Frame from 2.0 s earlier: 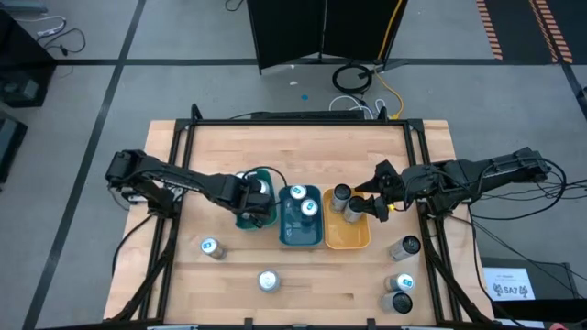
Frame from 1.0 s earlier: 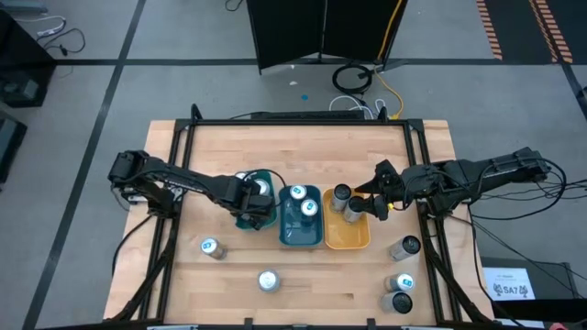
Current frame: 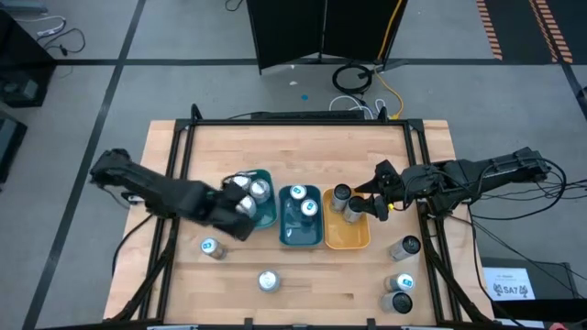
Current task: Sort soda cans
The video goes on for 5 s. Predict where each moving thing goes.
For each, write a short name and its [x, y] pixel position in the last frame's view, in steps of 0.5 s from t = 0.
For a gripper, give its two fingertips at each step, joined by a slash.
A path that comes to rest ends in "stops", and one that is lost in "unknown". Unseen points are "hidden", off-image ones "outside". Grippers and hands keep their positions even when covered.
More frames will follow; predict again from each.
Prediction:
gray can with black top: [405, 248] [405, 248] [405, 248] [405, 248] [405, 248] hidden hidden hidden [397, 238] [368, 223] [348, 225]
robot's left gripper: [229, 207]/[247, 221] [230, 205]/[237, 230] [265, 211]/[269, 237] [269, 202]/[272, 225] stops
robot's right gripper: [350, 205]/[354, 191] [349, 201]/[354, 185] [344, 195]/[349, 173] [364, 199]/[383, 190] [387, 226]/[409, 219] [399, 237]/[422, 230] [399, 246]/[422, 240] [400, 248]/[415, 244] [400, 236]/[415, 231] [376, 221]/[388, 213] [347, 222]/[356, 209]

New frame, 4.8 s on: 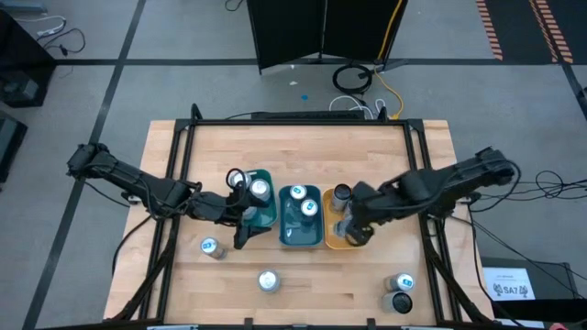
robot's right gripper: [354, 225]/[364, 214] [340, 216]/[350, 205] [333, 217]/[345, 206] [334, 218]/[345, 206] [335, 219]/[341, 203] [338, 229]/[334, 212] [337, 228]/[329, 212] [336, 230]/[329, 213] [337, 230]/[330, 212] [330, 230]/[323, 211] [325, 232]/[333, 213]

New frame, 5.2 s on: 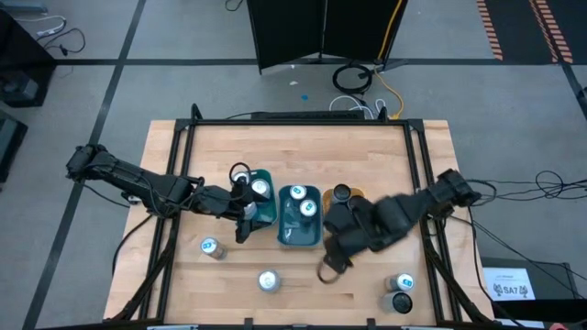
robot's right gripper: [331, 246]/[342, 228] [360, 284]/[373, 273] [393, 315]/[404, 304] [409, 328]/[423, 314] outside/[418, 318] outside/[414, 321] outside/[418, 317] [395, 323]/[417, 308] [395, 321]/[417, 306] [395, 320]/[417, 306] [391, 313]/[415, 301]

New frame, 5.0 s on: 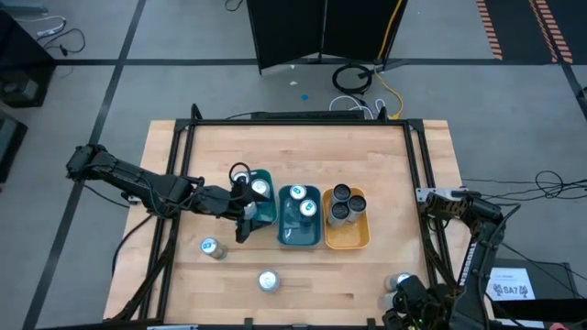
gray can with black top: [394, 303] [394, 302] [393, 302] [393, 302] [393, 302] [393, 302] [382, 299] [357, 289] [340, 246] [359, 229] hidden
robot's right gripper: [391, 314]/[414, 301] [390, 315]/[414, 303] [386, 313]/[410, 301] [386, 313]/[410, 301] [386, 312]/[410, 301] [389, 309]/[407, 301] [386, 311]/[403, 303] [360, 294]/[374, 283] [343, 253]/[356, 241] [363, 231]/[378, 224] [356, 229]/[370, 222]

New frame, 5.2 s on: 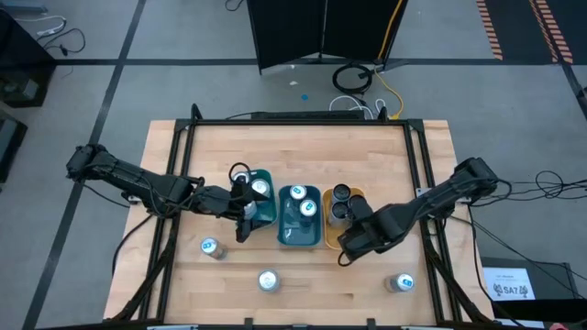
silver can with blue tab: [399, 283] [399, 283] [399, 283] [399, 283] [399, 283] [399, 283] [399, 283] [399, 283] [399, 283] [399, 283] [385, 280]
robot's right gripper: [354, 232]/[368, 223] [351, 234]/[367, 223] [351, 234]/[367, 223] [350, 235]/[368, 222] [351, 229]/[370, 216] [360, 240]/[379, 228] [388, 266]/[411, 257] [394, 287]/[416, 278] [394, 285]/[415, 276] [394, 287]/[412, 280] [395, 287]/[409, 281]

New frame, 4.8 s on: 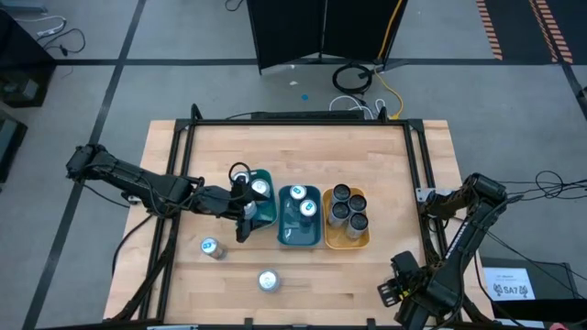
silver can with blue tab: [398, 282] [365, 277] hidden hidden hidden hidden hidden [308, 229] stops
robot's left gripper: [269, 199]/[272, 222] [269, 199]/[272, 222] [269, 199]/[272, 222] [269, 199]/[272, 222] [269, 199]/[272, 222] [269, 199]/[272, 222] [269, 199]/[272, 222] [269, 200]/[271, 222] [267, 204]/[271, 226] [267, 206]/[271, 223] [264, 210]/[268, 229]
robot's right gripper: [396, 286]/[410, 280] [369, 282]/[382, 274] [329, 244]/[341, 233] [310, 232]/[321, 222] [309, 230]/[320, 220] [306, 232]/[317, 221] [307, 235]/[321, 220] [314, 224]/[330, 207] [343, 264]/[359, 247] [362, 294]/[378, 283] [361, 295]/[376, 284]

